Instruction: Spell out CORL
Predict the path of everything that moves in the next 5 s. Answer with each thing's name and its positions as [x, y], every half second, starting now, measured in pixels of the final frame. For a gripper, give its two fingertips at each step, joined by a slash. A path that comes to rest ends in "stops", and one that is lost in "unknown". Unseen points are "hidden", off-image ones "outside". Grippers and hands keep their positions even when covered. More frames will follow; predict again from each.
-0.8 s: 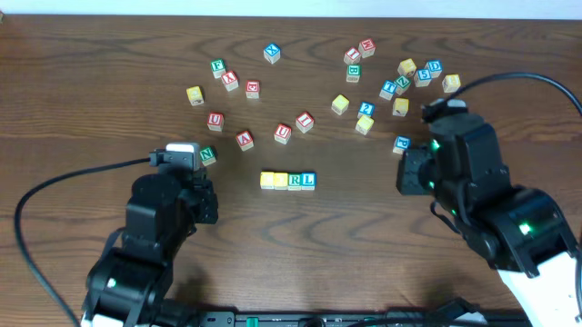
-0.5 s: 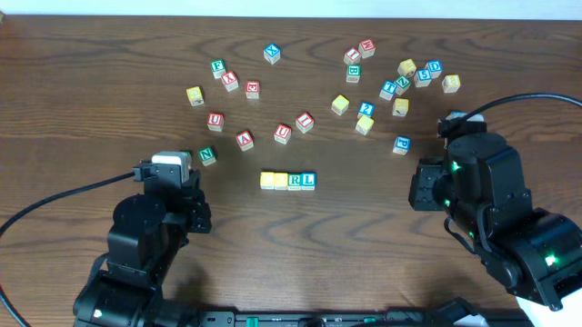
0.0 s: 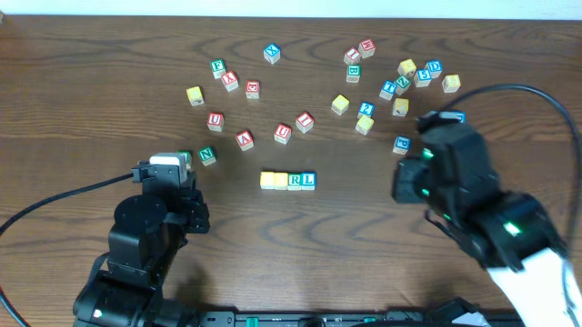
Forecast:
robot's left gripper: [192, 173]/[193, 173] [189, 176]/[191, 176] [189, 176]/[191, 176] [192, 175]/[194, 175] [193, 175]/[195, 175] [193, 175]/[195, 175] [193, 175]/[195, 175] [193, 175]/[195, 175] [191, 175]/[197, 176] [170, 174]/[218, 177] [169, 174]/[218, 177]
robot's right gripper: [406, 162]/[406, 162] [329, 173]/[329, 173] [305, 192]/[305, 192] [298, 200]/[298, 200] [298, 202]/[298, 202] [296, 200]/[296, 200] [297, 201]/[297, 201] [292, 198]/[292, 198] [374, 158]/[376, 158] [375, 159]/[433, 160] [375, 159]/[433, 160]

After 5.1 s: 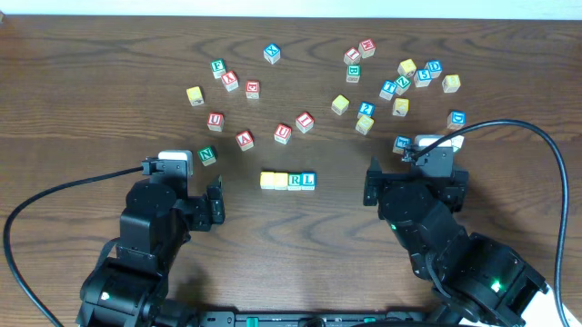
robot's left gripper: [170, 174]/[218, 177] [167, 177]/[216, 180] [140, 174]/[192, 178] [147, 178]/[194, 177] [154, 186]/[198, 184] stops
robot's right gripper: [375, 159]/[433, 160] [375, 159]/[433, 160] [375, 158]/[434, 159] [374, 158]/[432, 159] [373, 159]/[431, 159] [373, 159]/[431, 159] [377, 143]/[431, 148] [398, 173]/[454, 160] [402, 191]/[450, 183] [410, 188]/[458, 184] [410, 188]/[458, 184]

